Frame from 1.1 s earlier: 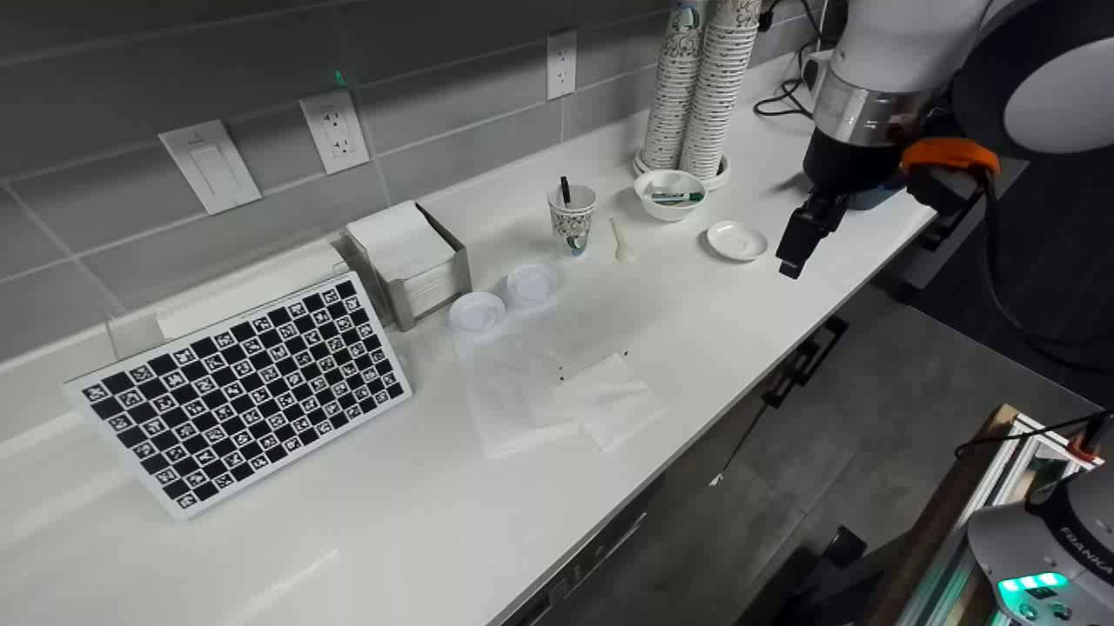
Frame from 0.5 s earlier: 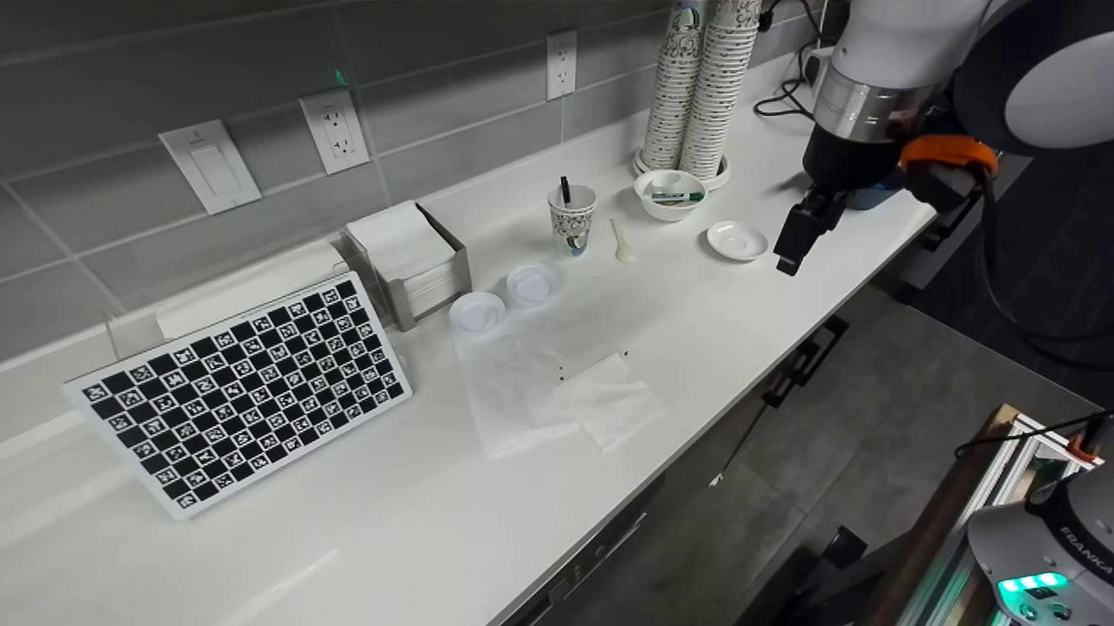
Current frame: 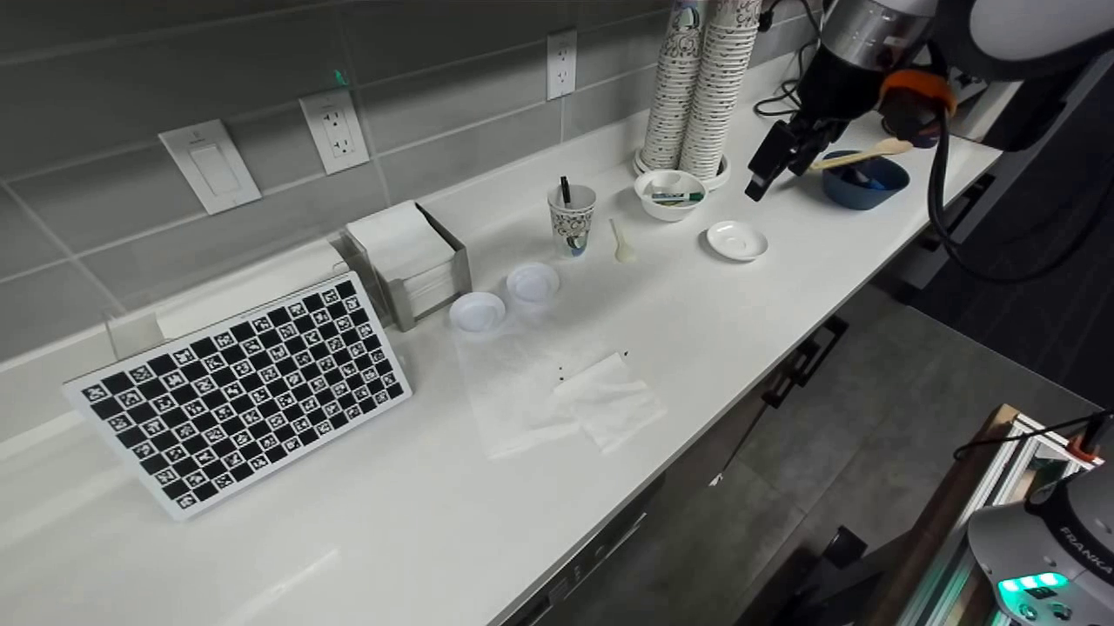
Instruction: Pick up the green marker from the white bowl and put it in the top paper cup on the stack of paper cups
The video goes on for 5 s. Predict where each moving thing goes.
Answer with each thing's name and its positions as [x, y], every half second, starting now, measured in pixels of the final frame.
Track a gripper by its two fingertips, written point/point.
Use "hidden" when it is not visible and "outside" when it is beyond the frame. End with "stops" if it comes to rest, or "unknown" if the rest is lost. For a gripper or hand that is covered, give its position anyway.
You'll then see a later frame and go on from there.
gripper: [794, 172]/[754, 196] [785, 169]/[746, 191] [764, 163]/[717, 168] [724, 149]/[675, 137] [749, 144]/[701, 125] [753, 154]/[706, 133] [738, 163]/[704, 137] [715, 182]/[692, 157] [709, 191]/[692, 166] [698, 193]/[691, 176] [691, 197]/[685, 185]

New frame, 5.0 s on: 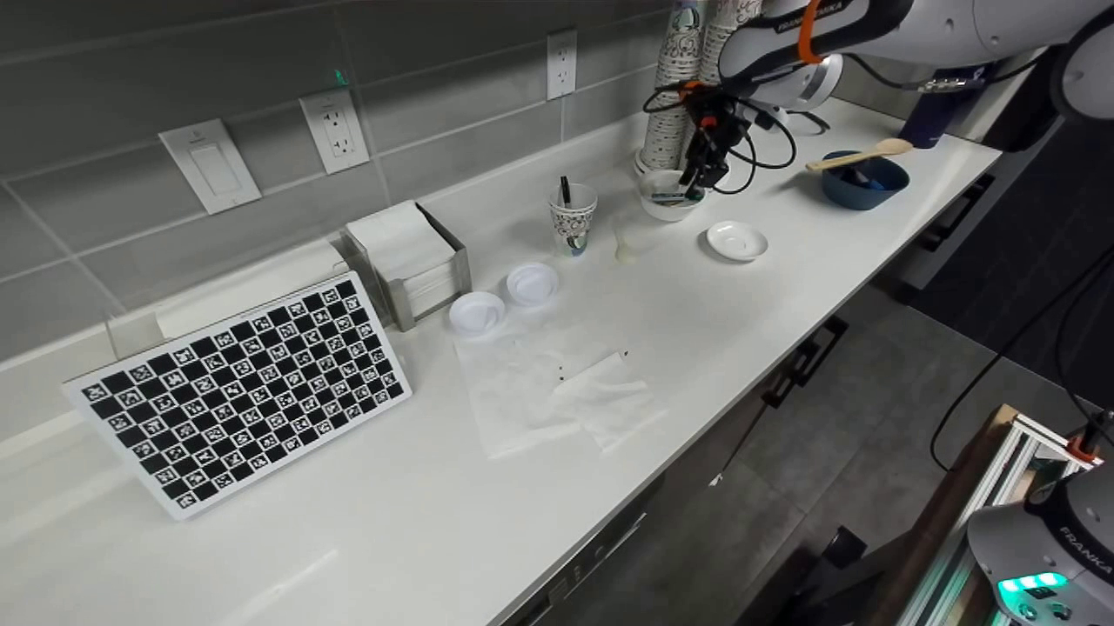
green marker: [677, 198] [676, 197] [673, 189] [673, 181] [697, 191] [705, 191] [674, 173] [630, 154] [586, 169] [573, 208] [573, 204]
gripper: [691, 197]/[685, 185] [689, 204]/[686, 197] [688, 194]/[686, 189] [688, 177]/[683, 171] [715, 185]/[707, 180] [736, 187]/[726, 182] [687, 156]/[677, 153] [630, 119]/[620, 117] [587, 139]/[578, 138] [585, 152]/[559, 154] [623, 182]/[581, 192]

